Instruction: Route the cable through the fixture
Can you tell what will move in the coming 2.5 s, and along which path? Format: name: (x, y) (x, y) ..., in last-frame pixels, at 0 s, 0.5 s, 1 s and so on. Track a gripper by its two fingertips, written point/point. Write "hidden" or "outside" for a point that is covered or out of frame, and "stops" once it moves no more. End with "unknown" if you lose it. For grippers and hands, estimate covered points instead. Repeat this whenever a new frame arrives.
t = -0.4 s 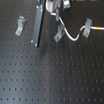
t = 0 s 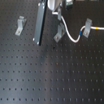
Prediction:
robot gripper: (59, 20)/(60, 17) (61, 19)/(62, 16) (61, 18)/(62, 16) (59, 19)/(61, 16) (58, 22)/(60, 19) (54, 23)/(57, 21)

